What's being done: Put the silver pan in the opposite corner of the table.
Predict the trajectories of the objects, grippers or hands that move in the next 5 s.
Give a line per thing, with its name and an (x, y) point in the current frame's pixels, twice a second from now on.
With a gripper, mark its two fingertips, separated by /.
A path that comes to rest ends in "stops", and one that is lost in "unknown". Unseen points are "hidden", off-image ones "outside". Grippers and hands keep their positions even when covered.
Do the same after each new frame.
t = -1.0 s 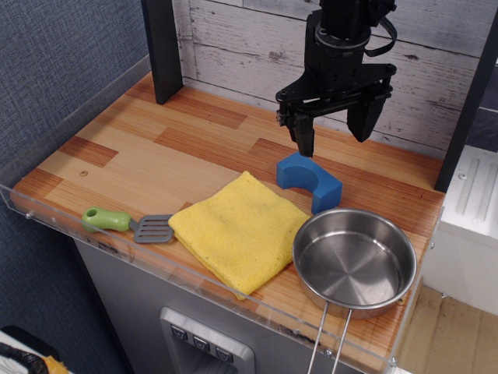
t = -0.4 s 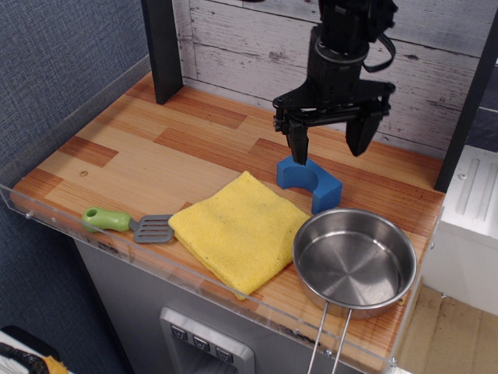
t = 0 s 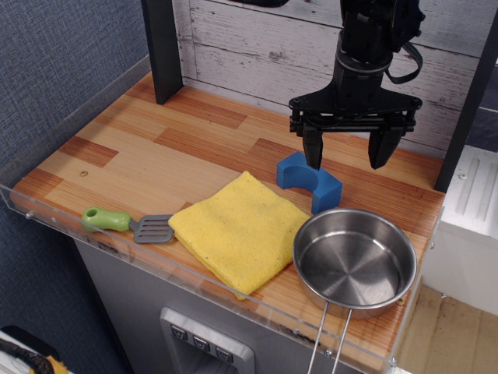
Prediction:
silver pan: (354, 265) (354, 265) (354, 265) (354, 265) (354, 265) (359, 266) (367, 259) (361, 251) (355, 225) (311, 178) (268, 130)
yellow folded cloth: (241, 232) (241, 232) (241, 232) (241, 232) (241, 232) (246, 233) (254, 235) stops
black robot gripper: (315, 168)/(376, 168) (313, 188)/(378, 193) (285, 222)/(351, 236) (254, 228)/(319, 240) (261, 245)/(325, 259) (282, 258)/(319, 269) (296, 259)/(316, 261) (294, 246)/(313, 247) (288, 221)/(307, 220) (247, 178)/(265, 177) (205, 136)/(223, 135)

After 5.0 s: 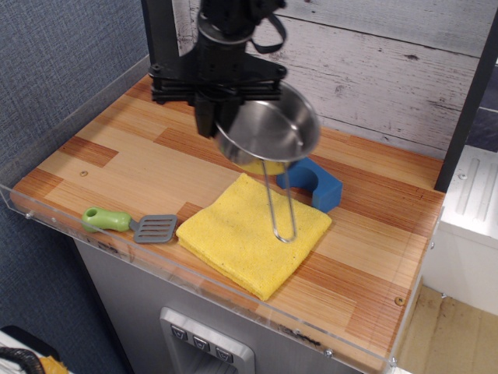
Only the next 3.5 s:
silver pan: (268, 130) (222, 118) (205, 131) (204, 134) (202, 140) stops
black robot gripper: (205, 136)/(223, 135) (170, 125)/(186, 122) (154, 139)/(169, 136) (152, 148)/(180, 145) (144, 157)/(193, 153) (154, 129)/(210, 126) (202, 89)/(266, 87) (212, 95)/(275, 95)

